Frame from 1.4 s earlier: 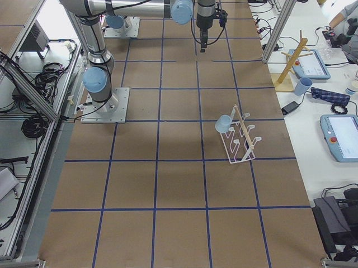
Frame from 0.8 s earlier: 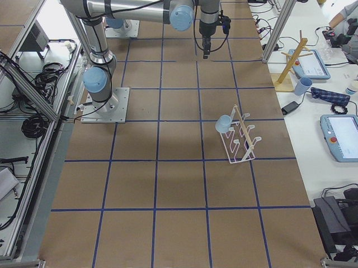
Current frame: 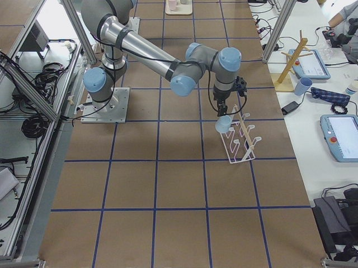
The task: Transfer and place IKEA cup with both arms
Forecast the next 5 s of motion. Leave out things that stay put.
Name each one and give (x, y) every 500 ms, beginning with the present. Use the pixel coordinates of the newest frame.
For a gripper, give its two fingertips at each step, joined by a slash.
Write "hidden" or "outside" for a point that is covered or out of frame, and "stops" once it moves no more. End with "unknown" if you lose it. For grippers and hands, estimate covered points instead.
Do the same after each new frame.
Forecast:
light blue cup: (223, 124) (223, 124) (223, 124) (224, 123) (225, 122) (226, 121) (227, 108) (227, 75) hidden hidden hidden
robot's left gripper: outside (179, 0)/outside (181, 1)/outside (184, 1)/outside (185, 7)/outside (188, 10)/outside (191, 10)/outside (190, 8)/outside (191, 7)/outside (192, 8)/outside (194, 7)/outside
robot's right gripper: (216, 100)/(220, 115) (218, 109)/(221, 125) (220, 113)/(223, 128) (221, 113)/(225, 128) (222, 115)/(226, 129) (224, 116)/(226, 127) (229, 107)/(232, 118) (228, 66)/(232, 78) (220, 23)/(224, 36) (212, 13)/(217, 26) (207, 13)/(212, 25)

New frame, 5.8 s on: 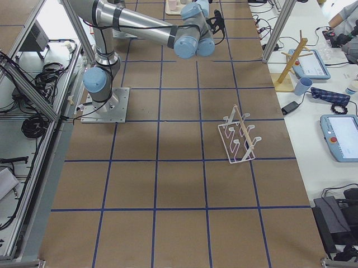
robot's left gripper: (199, 7)/outside (199, 6)/outside (199, 4)/outside (200, 3)/outside (199, 1)/outside (205, 1)/(205, 0) (211, 5)/(211, 4) (222, 5)/(222, 5) (211, 8)/(211, 8) (194, 2)/(194, 2) outside
robot's right gripper: (199, 6)/(204, 17) (198, 6)/(203, 17) (197, 7)/(201, 18) (195, 5)/(201, 21) (199, 10)/(205, 26) (199, 24)/(204, 42) (200, 47)/(205, 63) (204, 46)/(207, 58) (208, 44)/(207, 55) (208, 41)/(206, 52) (209, 40)/(207, 51)

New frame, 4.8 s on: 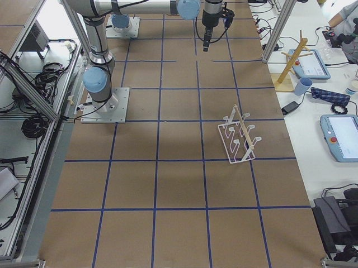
robot's left gripper: outside outside outside outside (185, 1)/(185, 2) (184, 2)/(184, 3) outside/(183, 3) outside outside outside outside

